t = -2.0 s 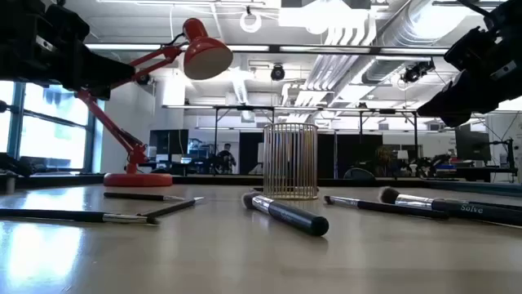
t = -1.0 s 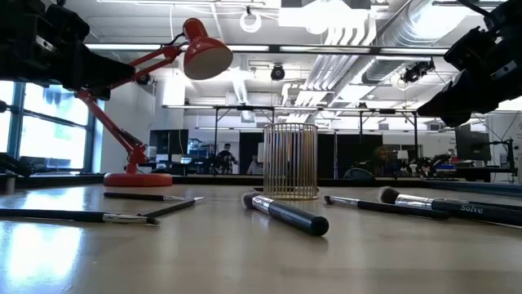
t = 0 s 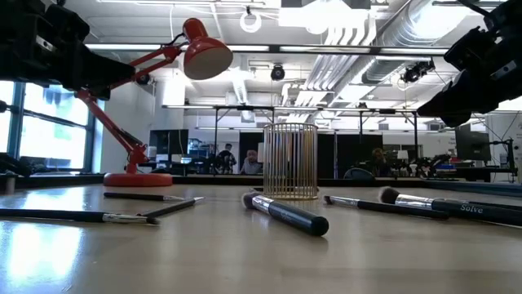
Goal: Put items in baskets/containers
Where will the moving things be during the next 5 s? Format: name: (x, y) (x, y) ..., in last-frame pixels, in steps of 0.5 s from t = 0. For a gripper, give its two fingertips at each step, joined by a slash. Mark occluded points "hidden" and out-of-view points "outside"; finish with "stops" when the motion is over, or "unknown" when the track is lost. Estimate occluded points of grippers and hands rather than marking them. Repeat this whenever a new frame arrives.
thin black makeup brush: (171, 208) (171, 208) (171, 208) (171, 208) (178, 209) (183, 209) (176, 208) (179, 208) stops
robot's left gripper: (132, 75)/(132, 75) (132, 75)/(132, 75) (132, 75)/(132, 75) (135, 77)/(129, 72) (150, 78)/(142, 69) (175, 99)/(167, 92) (188, 142)/(173, 139) (197, 173)/(182, 175) (193, 195)/(178, 199) (199, 200)/(185, 205) (194, 212)/(182, 216)

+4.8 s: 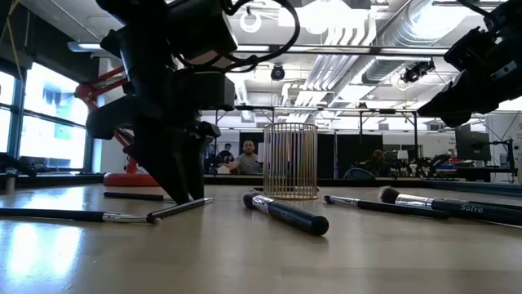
thin black angled makeup brush: (146, 197) (126, 198) (150, 158) (204, 91) (244, 61) (265, 86) (285, 112) (290, 148) (294, 154) stops
robot's left gripper: (195, 211)/(181, 216) (187, 215)/(186, 215) (203, 160)/(203, 160) (237, 45)/(237, 45) (261, 10)/(261, 10) (291, 34)/(291, 34) (297, 69)/(297, 69) (297, 71)/(298, 69) (294, 63)/(297, 58) (265, 69)/(268, 65) (234, 90)/(237, 88)

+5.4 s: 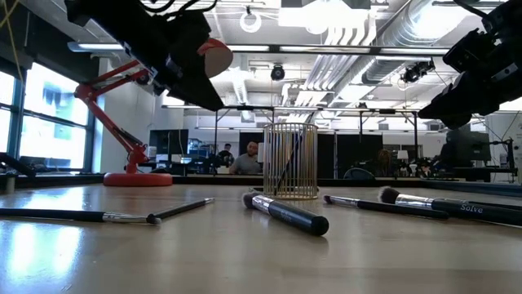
thin black makeup brush: (181, 208) (181, 208) (181, 208) (181, 208) (181, 208) (181, 208) (181, 208) (180, 208) (170, 204) (151, 182) (194, 126)
robot's left gripper: (218, 107)/(223, 105) (209, 103)/(214, 99) (189, 81)/(189, 81) (178, 99)/(178, 99) (210, 124)/(216, 122) (213, 181)/(221, 180) (214, 189)/(221, 188) (211, 207)/(219, 207) (211, 209)/(212, 209) (221, 162)/(221, 162) (239, 90)/(239, 90)

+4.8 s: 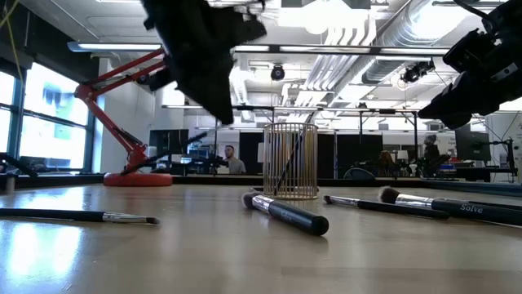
thin black makeup brush: (169, 151) (231, 88) (279, 64) (288, 92) (297, 119) (296, 128) (294, 144) (294, 151) stops
robot's left gripper: (231, 122)/(231, 122) (262, 52)/(262, 52) (296, 28)/(296, 28) (317, 72)/(317, 72) (319, 82)/(319, 82) (317, 86)/(321, 84) (301, 62)/(306, 58) (208, 82)/(211, 79) (148, 126)/(148, 126) (137, 175)/(137, 175) (147, 170)/(147, 170)
robot's right gripper: (419, 115)/(419, 115) (419, 114)/(419, 114) (419, 114)/(419, 114) (419, 114)/(419, 114) (419, 114)/(419, 114) (419, 114)/(419, 114) (419, 114)/(419, 114) (419, 114)/(419, 114) (419, 114)/(419, 114) (415, 104)/(415, 104) (402, 63)/(402, 63)

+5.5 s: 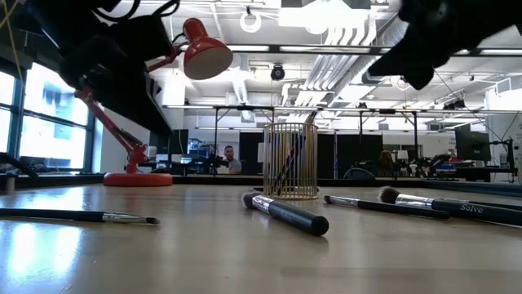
thin black makeup brush: (479, 204) (479, 204) (479, 204) (479, 204) (479, 204) (479, 204) (479, 204) (479, 204) (473, 198) (458, 181) (314, 40)
robot's left gripper: (172, 135)/(172, 135) (166, 90)/(166, 90) (153, 85)/(153, 85) (154, 88)/(154, 88) (154, 87)/(154, 87) (154, 87)/(154, 87) (157, 85)/(157, 85) (157, 85)/(157, 85) (157, 84)/(157, 84) (161, 79)/(161, 79) (165, 78)/(165, 78)
robot's right gripper: (367, 73)/(367, 73) (402, 123)/(402, 123) (436, 173)/(439, 172) (440, 189)/(443, 186) (436, 190)/(441, 188) (442, 217)/(447, 215) (420, 204)/(426, 203) (440, 208)/(443, 207) (449, 209)/(449, 209) (396, 166)/(397, 167) outside

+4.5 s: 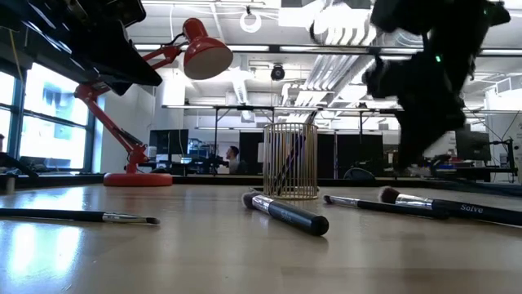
thin black makeup brush: (458, 181) (314, 40) (281, 103) (289, 126) (283, 148) (281, 153) stops
robot's right gripper: (396, 166)/(397, 167) outside (265, 61)/(265, 61) (279, 87)/(279, 87) (275, 84)/(279, 88) (306, 65)/(309, 69) (364, 86)/(364, 86) (404, 129)/(404, 129) (399, 151)/(401, 152) (395, 180)/(403, 180) (388, 192)/(395, 192)

